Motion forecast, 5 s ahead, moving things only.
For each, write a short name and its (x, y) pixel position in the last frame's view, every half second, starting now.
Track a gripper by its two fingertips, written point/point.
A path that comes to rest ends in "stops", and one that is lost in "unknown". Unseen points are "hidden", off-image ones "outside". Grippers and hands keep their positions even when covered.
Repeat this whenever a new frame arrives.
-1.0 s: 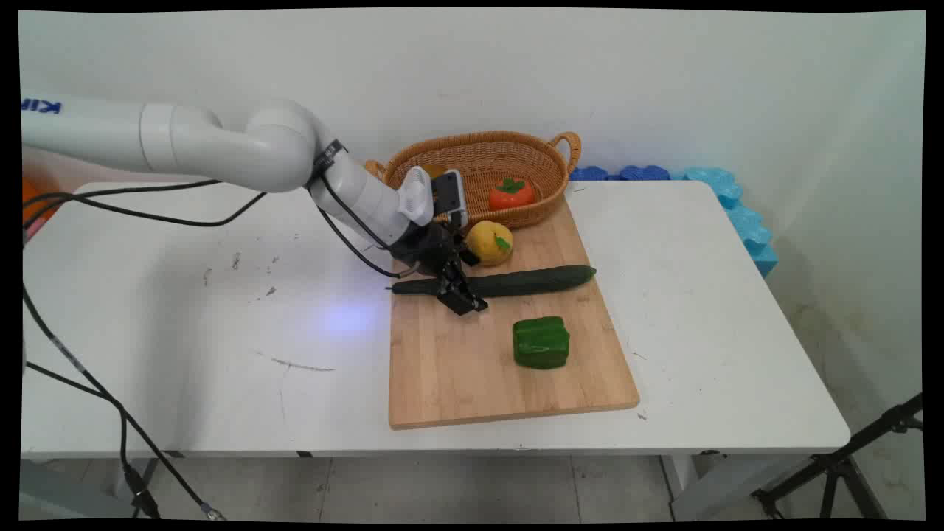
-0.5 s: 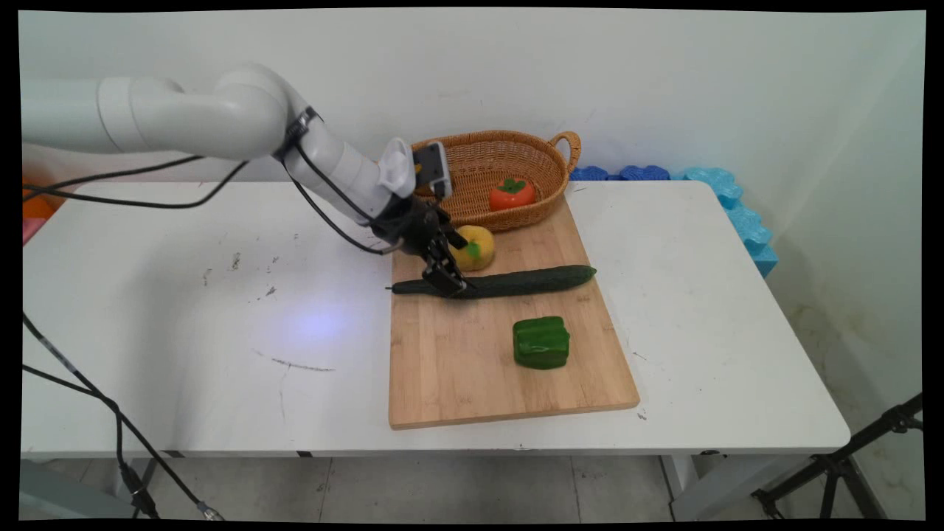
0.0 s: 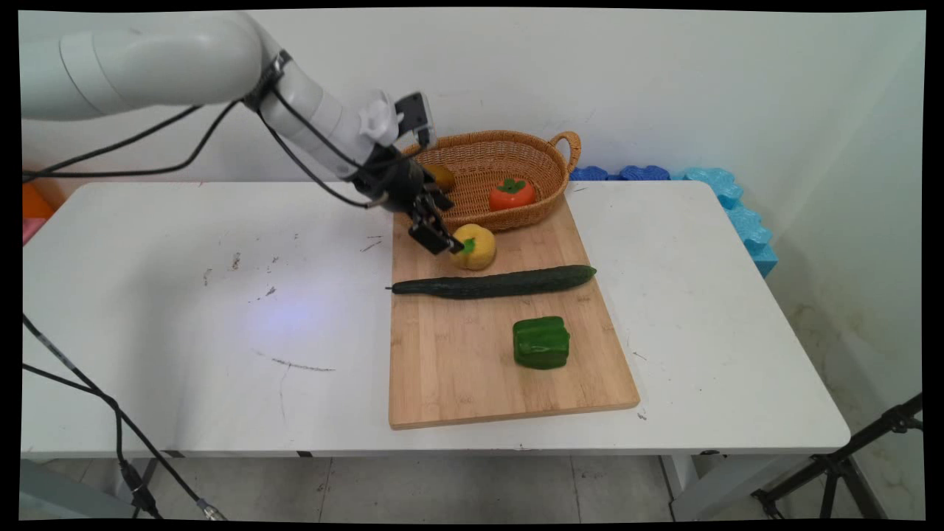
brown potato: (429, 178) (429, 178) (429, 178) (429, 178) (429, 179) (429, 180) (431, 181) (434, 177) (438, 168) (443, 158) (439, 187)
black two-finger gripper: (456, 249)/(450, 205) (449, 209)/(443, 170) (443, 184)/(438, 147) (436, 183)/(434, 147) (436, 188)/(434, 154) (438, 194)/(437, 162) (440, 196)/(439, 168) (444, 192)/(442, 166) (450, 182)/(447, 156) (457, 173)/(453, 145) (455, 201)/(451, 172)

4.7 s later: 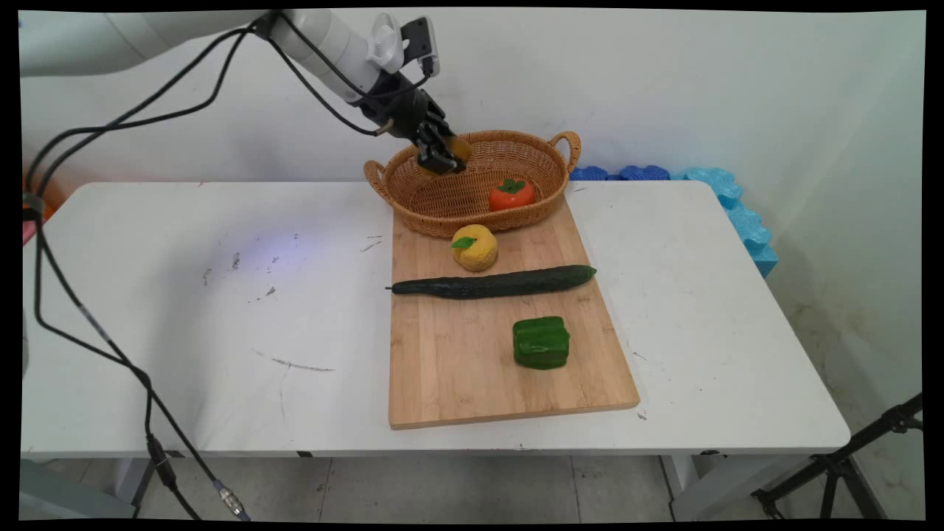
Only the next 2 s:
brown potato: (444, 155) (436, 203) (431, 255) (437, 309) (447, 336)
black two-finger gripper: (459, 170)/(454, 142) (454, 217)/(450, 188) (451, 268)/(448, 237) (457, 322)/(454, 289) (466, 351)/(462, 317)

